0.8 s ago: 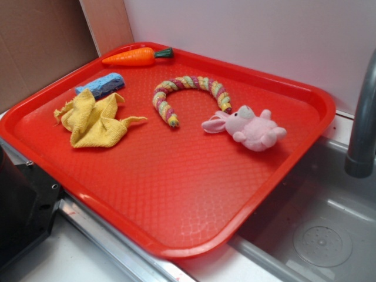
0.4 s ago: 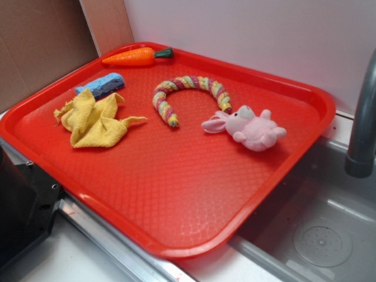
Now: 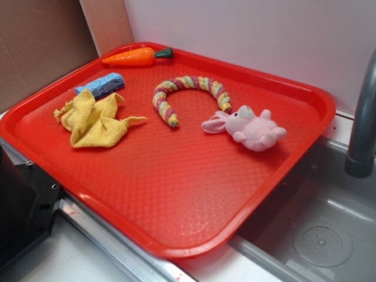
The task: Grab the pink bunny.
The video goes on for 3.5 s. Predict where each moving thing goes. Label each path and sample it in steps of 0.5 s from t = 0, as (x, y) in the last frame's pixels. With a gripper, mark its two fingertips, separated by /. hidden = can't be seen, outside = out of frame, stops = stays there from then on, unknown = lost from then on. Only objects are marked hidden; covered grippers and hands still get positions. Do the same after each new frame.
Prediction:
pink plush bunny: (249, 129) (249, 129) (249, 129) (254, 127) (261, 124) (252, 111) (215, 78) (139, 14)
robot's right gripper: outside (86, 15)/outside (191, 74)/(242, 50) (226, 122)/(271, 101) (239, 145)/(280, 125) (240, 147)/(268, 133) (207, 82)/(242, 77) (133, 12)/(167, 8)

